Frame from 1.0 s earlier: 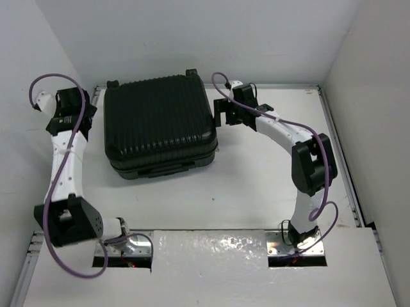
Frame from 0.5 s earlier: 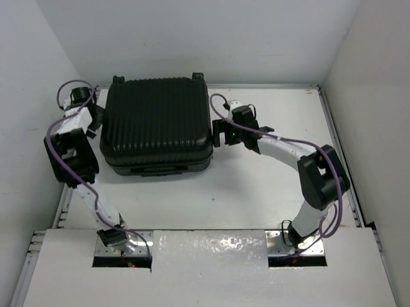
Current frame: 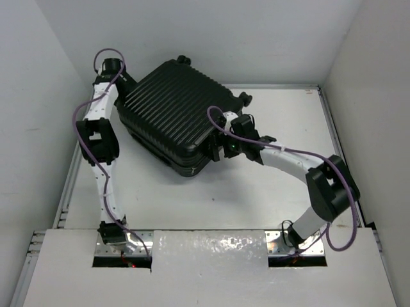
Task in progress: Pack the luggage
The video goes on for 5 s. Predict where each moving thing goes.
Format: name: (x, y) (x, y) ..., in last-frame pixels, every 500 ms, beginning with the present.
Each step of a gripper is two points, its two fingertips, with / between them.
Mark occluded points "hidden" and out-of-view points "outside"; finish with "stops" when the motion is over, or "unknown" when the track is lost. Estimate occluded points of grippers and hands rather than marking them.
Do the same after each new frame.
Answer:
black ribbed hard-shell suitcase: (180, 116) (184, 116) (186, 117) (186, 117) (186, 117) (187, 116) (189, 115) (189, 115) (190, 114) (190, 114) (189, 111)
robot's left gripper: (123, 102)/(135, 91) (101, 137)/(110, 117) (139, 170)/(146, 154) (145, 167)/(153, 154) (146, 159)/(154, 146) (153, 156)/(156, 151) (157, 149)/(157, 148) (157, 149)/(158, 148) stops
robot's right gripper: (210, 154)/(227, 148) (205, 169)/(223, 159) (204, 173)/(222, 164) (207, 171)/(225, 161) (207, 174)/(225, 164) (207, 174)/(225, 164) (196, 180)/(212, 168) (197, 167)/(201, 165) (210, 161)/(210, 161) (249, 128)/(249, 128) (249, 110)/(249, 110)

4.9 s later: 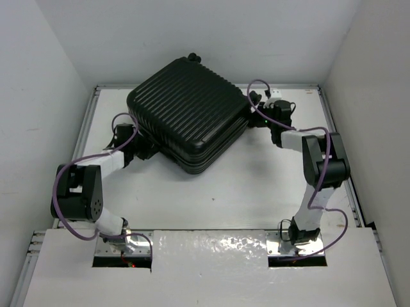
black ribbed hard-shell suitcase: (190, 114) (185, 104) (163, 101) (143, 99) (139, 94) (136, 95) (133, 98) (128, 99) stops
robot's left gripper: (157, 148)/(157, 147) (152, 138)/(153, 137) (116, 120)/(117, 119) (102, 109)/(103, 108) (99, 103)/(100, 102) (88, 119)/(97, 102) (77, 99)/(87, 78) (105, 108)/(124, 92) (96, 128)/(119, 116) (94, 142)/(119, 134) (108, 160)/(131, 154)
robot's right gripper: (251, 114)/(251, 114) (239, 101)/(239, 101) (205, 113)/(205, 113) (186, 123)/(186, 123) (181, 117)/(181, 117) (179, 118)/(179, 118) (178, 123)/(180, 121) (167, 136)/(172, 133) (180, 137)/(192, 132) (248, 134)/(272, 129) (295, 170)/(323, 167)

